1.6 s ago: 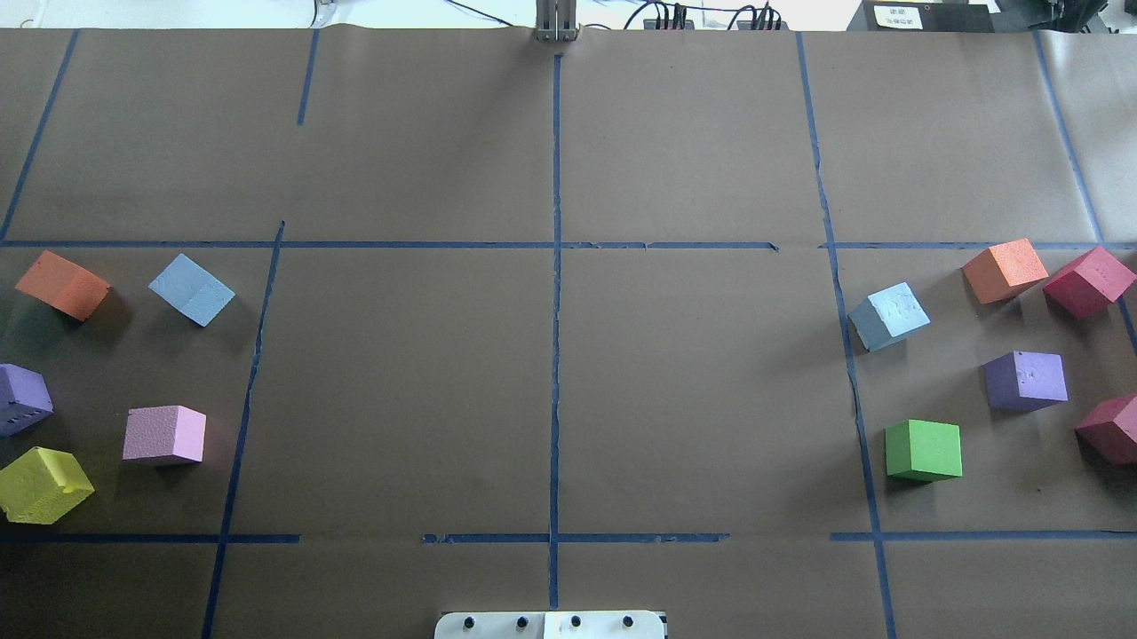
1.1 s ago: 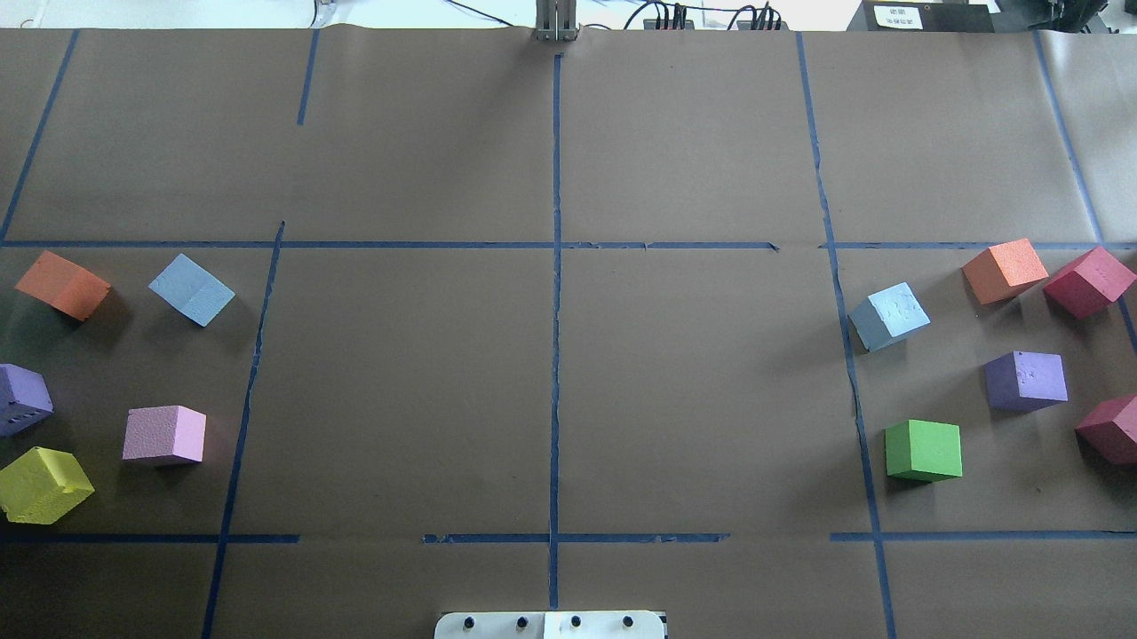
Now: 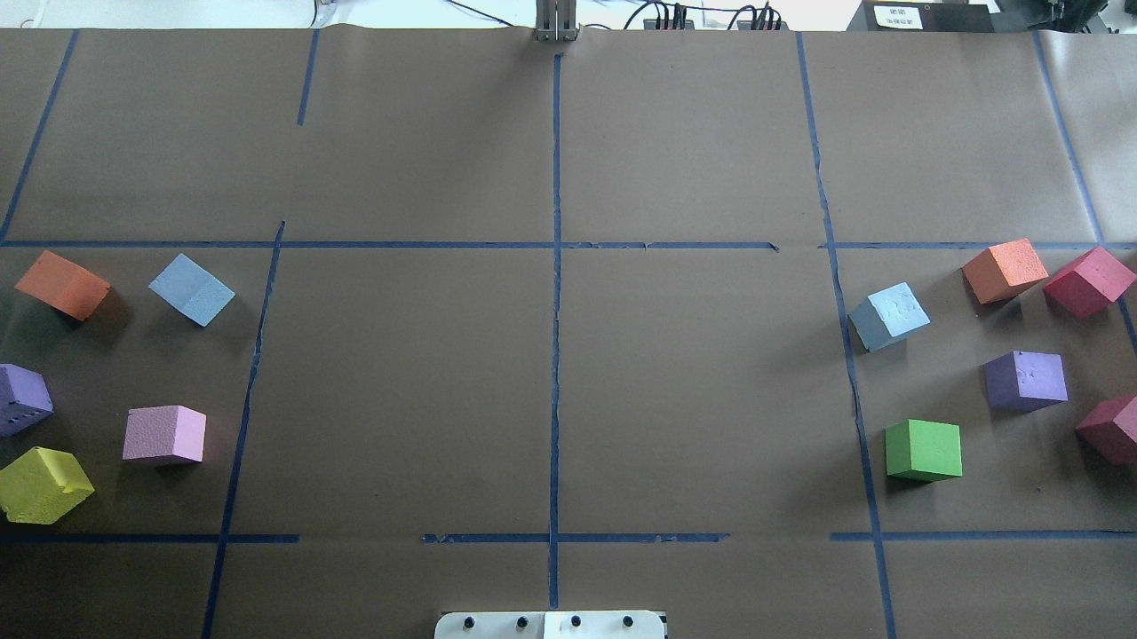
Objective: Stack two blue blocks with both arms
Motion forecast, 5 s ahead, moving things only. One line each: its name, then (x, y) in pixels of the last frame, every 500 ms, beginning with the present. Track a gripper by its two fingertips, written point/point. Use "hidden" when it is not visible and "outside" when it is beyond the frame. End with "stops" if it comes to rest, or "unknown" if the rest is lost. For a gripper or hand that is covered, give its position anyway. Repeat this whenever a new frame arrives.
light blue block: (888, 316) (888, 316) (888, 316) (889, 316) (890, 316) (891, 316) (829, 310) (710, 299) (622, 296) (591, 310) (564, 323)
robot's right gripper: outside (1012, 251)/(1071, 249) (898, 267)/(957, 254) (868, 304)/(925, 286) (862, 323)/(917, 303) (865, 330)/(913, 313) (862, 316)/(896, 304) (716, 285)/(755, 282) (585, 299)/(626, 302) (555, 318)/(593, 322) (544, 331)/(583, 334)

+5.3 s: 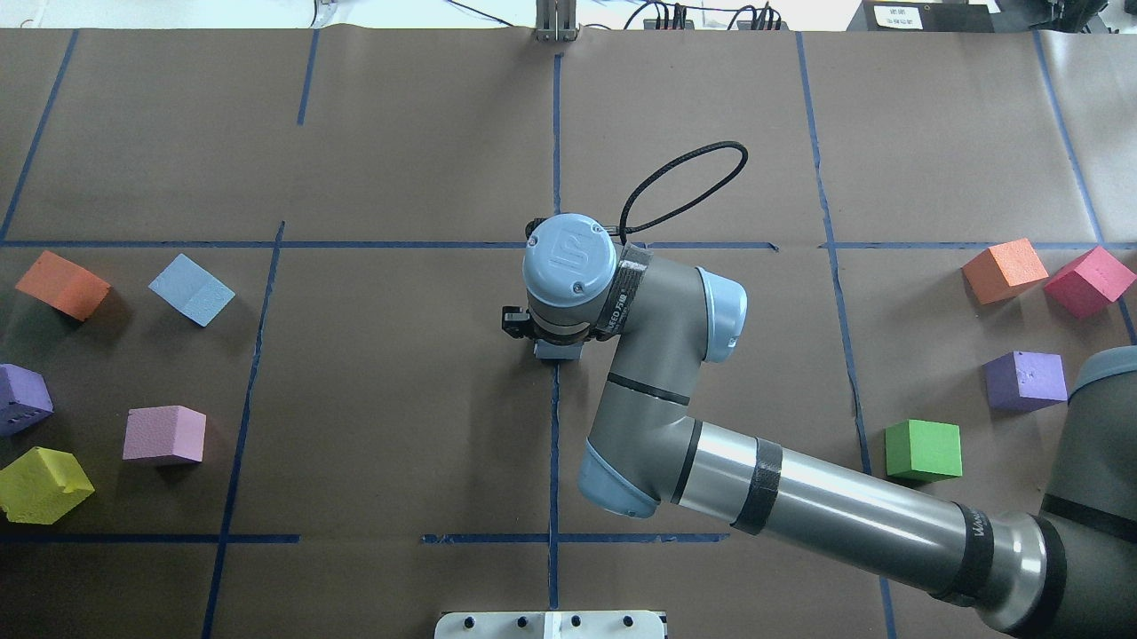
robot's left gripper: outside outside outside (73, 289)/(143, 267) (126, 276)/(192, 245) (166, 283)/(228, 252) (161, 283)/(224, 252) (155, 287)/(217, 255) (159, 296)/(221, 263) (160, 293)/(221, 261) (150, 290)/(212, 258)
robot's right gripper: (540, 336)/(579, 337) (524, 326)/(581, 328) (602, 278)/(675, 287) (684, 282)/(757, 293) (696, 289)/(769, 301) (695, 292)/(767, 303) (687, 299)/(760, 309) (685, 304)/(757, 314) (681, 308)/(753, 317) (675, 312)/(748, 321) (671, 319)/(743, 328)

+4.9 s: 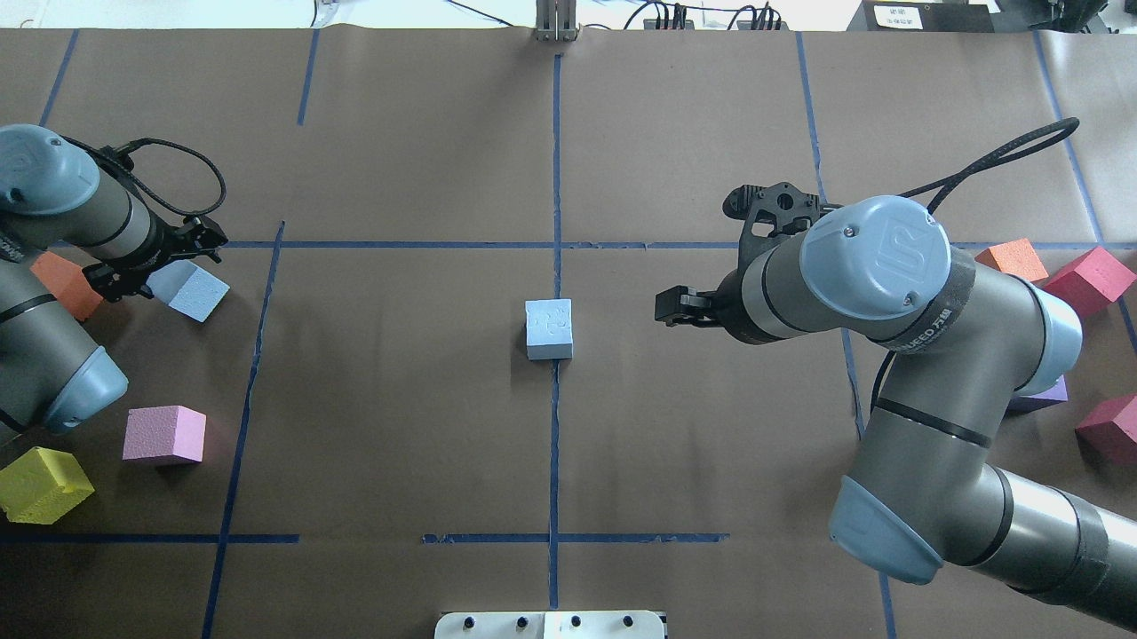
light blue block: (187, 289) (192, 290) (192, 295) (199, 296) (227, 287) (287, 283) (446, 310) (522, 316) (549, 316) stops
robot's left gripper: (151, 290)/(213, 258) (142, 286)/(205, 253) (134, 300)/(198, 268) (155, 313)/(218, 282) (191, 307)/(230, 288) (321, 292)/(361, 280) (464, 323)/(507, 324) (524, 320)/(566, 324) stops
robot's right gripper: (672, 318)/(744, 326) (662, 328)/(734, 338) (660, 332)/(732, 341) (657, 336)/(729, 345) (657, 340)/(729, 348) (700, 344)/(773, 352) (723, 341)/(797, 350) (745, 344)/(819, 353) stops

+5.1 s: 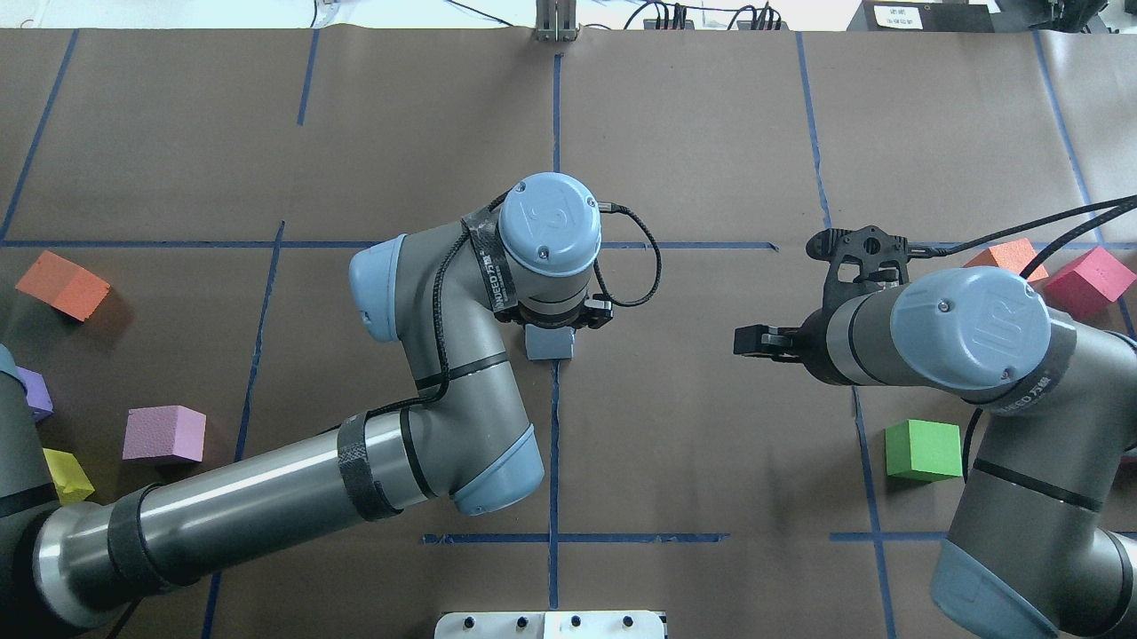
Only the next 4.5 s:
robot's left gripper: (527, 322)/(567, 325) (512, 313)/(581, 318) (470, 267)/(549, 269) (264, 229)/(346, 243) outside/(40, 214) outside outside outside outside outside
robot's right gripper: (749, 348)/(823, 356) (748, 348)/(822, 356) (750, 347)/(824, 355) (805, 322)/(880, 327) (1015, 277)/(1092, 273) outside outside stops

